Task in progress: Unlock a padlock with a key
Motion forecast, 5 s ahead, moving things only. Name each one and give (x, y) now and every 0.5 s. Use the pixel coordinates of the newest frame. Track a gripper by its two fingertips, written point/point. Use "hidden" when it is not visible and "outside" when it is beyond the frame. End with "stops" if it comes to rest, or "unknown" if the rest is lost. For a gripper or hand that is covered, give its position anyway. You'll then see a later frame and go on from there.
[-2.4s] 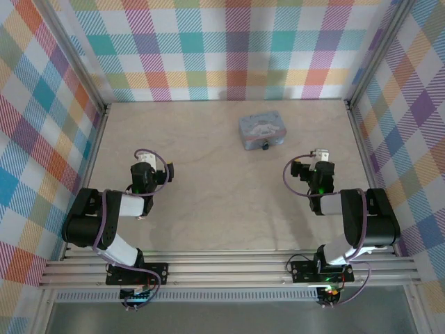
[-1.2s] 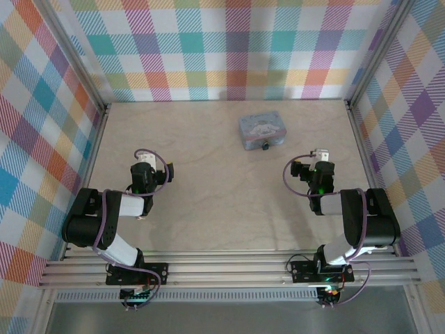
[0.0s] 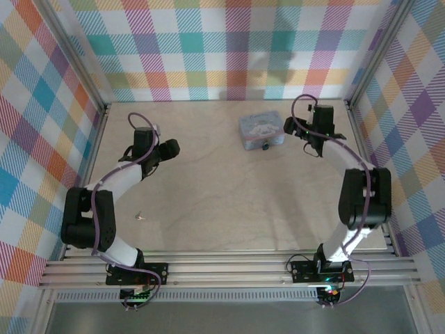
light blue tin box: (262, 130) (252, 133) (239, 136) (212, 142) (191, 148) (188, 150) stops
small teal padlock: (265, 146) (256, 148) (243, 152) (215, 158) (192, 164) stops
robot's left gripper: (162, 149)/(177, 146) (184, 158)/(196, 153) (190, 147)/(200, 142) (181, 151)/(189, 146) (170, 154)/(181, 148) (128, 151)/(154, 143) (121, 193)/(144, 182) (127, 215)/(141, 203) (134, 215)/(142, 207) (137, 218)/(141, 214) (146, 200)/(146, 200)
robot's right gripper: (290, 123)/(310, 128) (270, 129)/(285, 135) (243, 137)/(257, 139) (208, 144)/(222, 146) (196, 153)/(212, 154) (198, 149)/(219, 148) (236, 167)/(260, 161) (247, 188)/(271, 184) (247, 186)/(271, 182) (244, 182)/(268, 178) (249, 175)/(271, 175)

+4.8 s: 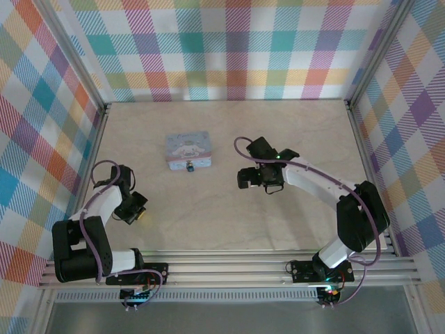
small silver key: (140, 217) hidden hidden hidden hidden hidden hidden hidden hidden (218, 156) (217, 161)
robot's left gripper: (141, 213)/(141, 213) (176, 171)/(176, 171) (225, 148)/(225, 148) (227, 149)/(228, 149) (227, 150)/(227, 150) (225, 149)/(225, 149) (219, 148)/(219, 148) (222, 148)/(222, 148) (221, 150)/(221, 150) (214, 145)/(219, 144) (207, 152)/(212, 158)
robot's right gripper: (245, 181)/(269, 178) (258, 170)/(274, 176) (250, 156)/(257, 160) (232, 156)/(239, 154) (222, 153)/(226, 150) (223, 155)/(223, 155) (227, 166)/(237, 156) (217, 158)/(226, 144) (219, 150)/(219, 150) (219, 155)/(219, 155) (219, 163)/(219, 163)

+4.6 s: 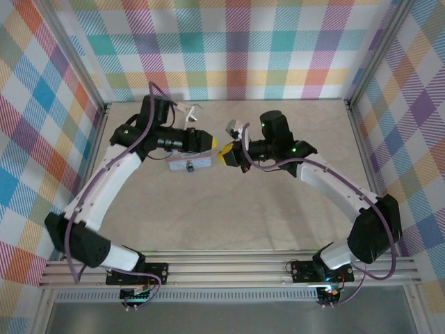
small silver key: (218, 156) (216, 162) hidden hidden hidden hidden hidden hidden hidden hidden (220, 165)
robot's left gripper: (211, 144)/(216, 145) (209, 153)/(213, 160) (211, 169)/(212, 177) (218, 163)/(218, 172) (221, 164)/(221, 172) (221, 166)/(221, 171) (219, 168)/(219, 169) (211, 157)/(211, 157) (217, 161)/(217, 161) stops
robot's right gripper: (219, 155)/(219, 155) (218, 165)/(218, 164) (222, 171)/(222, 171) (223, 174)/(223, 174) (224, 175)/(224, 174) (223, 175)/(223, 175) (220, 175)/(221, 170) (229, 163)/(235, 154) (215, 165)/(221, 152) (218, 161)/(218, 161) (223, 168)/(223, 168)

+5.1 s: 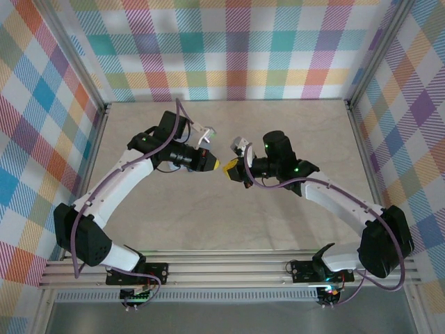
small silver key: (220, 165) (219, 169) hidden hidden (207, 169) (208, 176) hidden (214, 171) (213, 169) (210, 165) (210, 165)
robot's left gripper: (218, 165)/(218, 165) (216, 169)/(216, 169) (217, 171)/(217, 171) (214, 169)/(214, 169) (201, 166)/(205, 170) (206, 164)/(209, 172) (212, 167)/(214, 174) (214, 169)/(214, 169) (212, 165)/(212, 165) (209, 160)/(209, 160) (209, 161)/(209, 161)
robot's right gripper: (224, 170)/(224, 169) (221, 180)/(226, 165) (211, 174)/(214, 164) (212, 169)/(212, 169) (210, 169)/(210, 169) (211, 179)/(211, 179) (211, 180)/(211, 180) (212, 179)/(212, 179) (228, 173)/(232, 168) (214, 172)/(219, 163) (206, 171)/(210, 160)

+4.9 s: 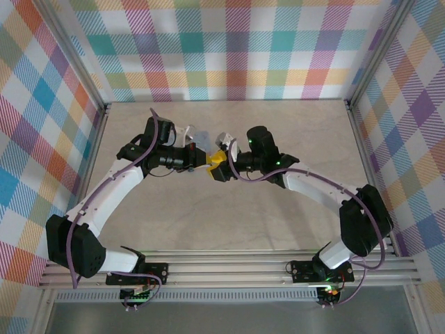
small silver key: (210, 165) hidden hidden hidden hidden (218, 182) hidden hidden hidden hidden hidden
robot's left gripper: (209, 161)/(209, 161) (209, 161)/(209, 161) (207, 160)/(211, 160) (210, 176)/(212, 186) (219, 173)/(219, 183) (222, 171)/(221, 180) (220, 169)/(218, 177) (219, 169)/(218, 176) (221, 174)/(220, 179) (220, 177)/(220, 177) (211, 173)/(211, 173)
robot's right gripper: (207, 170)/(211, 159) (207, 167)/(207, 167) (211, 168)/(211, 167) (220, 183)/(220, 183) (220, 185)/(220, 185) (222, 183)/(222, 183) (222, 186)/(222, 186) (221, 189)/(221, 189) (220, 189)/(220, 189) (222, 186)/(224, 180) (237, 161)/(242, 153)

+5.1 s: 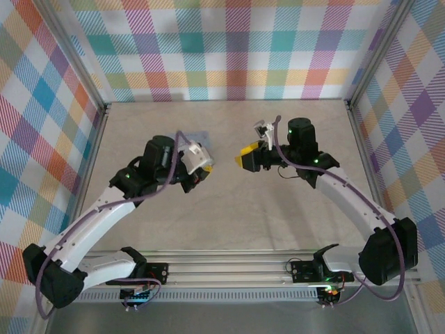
small silver key: hidden (216, 165) (218, 160) (220, 155) (220, 154) (219, 158) (218, 156) (217, 153) (216, 150) stops
robot's left gripper: (210, 169)/(210, 169) (215, 169)/(215, 169) (217, 166)/(217, 166) (214, 162)/(217, 166) (197, 157)/(206, 162) (209, 156)/(215, 157) (210, 167)/(215, 167) (207, 160)/(212, 162) (212, 153)/(215, 154) stops
robot's right gripper: (237, 158)/(242, 151) (223, 155)/(227, 150) (217, 157)/(218, 154) (216, 155)/(216, 154) (224, 145)/(224, 145) (218, 152)/(218, 152) (217, 144)/(217, 144) stops

